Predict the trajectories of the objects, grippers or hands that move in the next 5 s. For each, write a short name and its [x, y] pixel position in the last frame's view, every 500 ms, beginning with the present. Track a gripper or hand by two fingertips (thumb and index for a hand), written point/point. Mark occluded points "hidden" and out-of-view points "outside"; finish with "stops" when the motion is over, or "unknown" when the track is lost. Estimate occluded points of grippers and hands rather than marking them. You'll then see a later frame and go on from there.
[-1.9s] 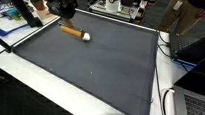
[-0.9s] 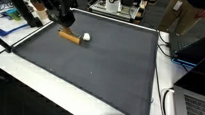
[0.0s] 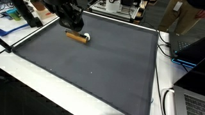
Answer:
wooden roller: [76, 35] [80, 35] [79, 34] [79, 20] hidden hidden hidden hidden hidden [87, 2] [86, 9]
human hand: [199, 12]/[195, 16] [199, 12]/[195, 16] [199, 12]/[195, 17] [200, 12]/[196, 17] [198, 13]/[195, 17] [196, 13]/[193, 17] [195, 14]/[192, 18] [195, 14]/[192, 18] outside outside outside
gripper: [65, 21]/[74, 25] [70, 23]/[80, 26] [72, 23]/[83, 25] [68, 5]/[80, 4] outside outside outside outside outside outside outside

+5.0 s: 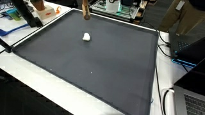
wooden roller: [86, 9] [91, 12] [97, 21] [93, 26] [90, 31] [87, 34] [87, 35] [90, 36] [89, 35] [86, 34] [76, 32]
human hand: outside [199, 8]/[195, 11] [198, 10]/[195, 14] [199, 11]/[195, 15] [199, 12]/[196, 16] stops
gripper: outside outside [93, 0]/[93, 5] [87, 3]/[86, 7] [88, 11]/[87, 15] [83, 16]/[81, 20] [82, 17]/[80, 21] [88, 19]/[87, 23] [86, 19]/[85, 24] [80, 17]/[78, 21] [71, 15]/[69, 20]

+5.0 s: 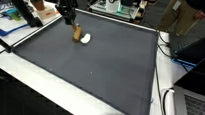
wooden roller: [76, 32] [77, 30] [80, 27] [82, 28] [85, 34] [82, 34] [74, 34] [69, 29] [79, 27] [82, 30] [82, 34]
gripper: [71, 15]/[69, 20] [72, 13]/[70, 17] [74, 8]/[72, 12] [77, 9]/[74, 13] [80, 15]/[78, 19] [79, 16]/[76, 20] [72, 17]/[69, 22] [64, 8]/[62, 12] [73, 8]/[74, 11] [76, 11]/[78, 14] [79, 17]/[82, 20]

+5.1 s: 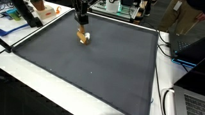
wooden roller: [83, 35] [88, 32] [93, 29] [91, 16] [97, 5] [93, 9] [89, 7] [84, 3] [82, 3] [80, 3] [78, 3]
human hand: [200, 13]/[196, 18] [200, 13]/[196, 18] [200, 13]/[196, 18] [199, 13]/[195, 18] [198, 15]/[194, 19] outside [200, 11]/[197, 15] [199, 9]/[195, 14] [202, 10]/[199, 14] stops
gripper: [79, 17]/[82, 20] [82, 15]/[87, 18] [86, 15]/[91, 18] outside outside outside outside outside outside outside outside

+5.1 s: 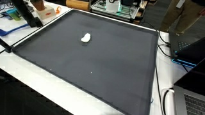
wooden roller: [78, 3] [79, 4] [80, 5] [77, 6] [76, 9] [74, 10] [72, 11] [71, 12] [69, 13] [65, 14] [64, 16]

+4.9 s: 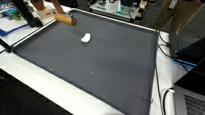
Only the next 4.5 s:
wooden roller: [63, 15] [66, 19] [66, 23] [68, 26] [63, 34] [64, 40] [67, 36] [71, 32] [75, 28] [76, 28]
gripper: outside outside/[52, 0] [46, 4]/[52, 7] [49, 6]/[53, 10] [43, 13]/[46, 17] [46, 21]/[49, 26] [49, 20]/[54, 25] [52, 19]/[57, 23] [57, 11]/[62, 15] [58, 12]/[63, 16]

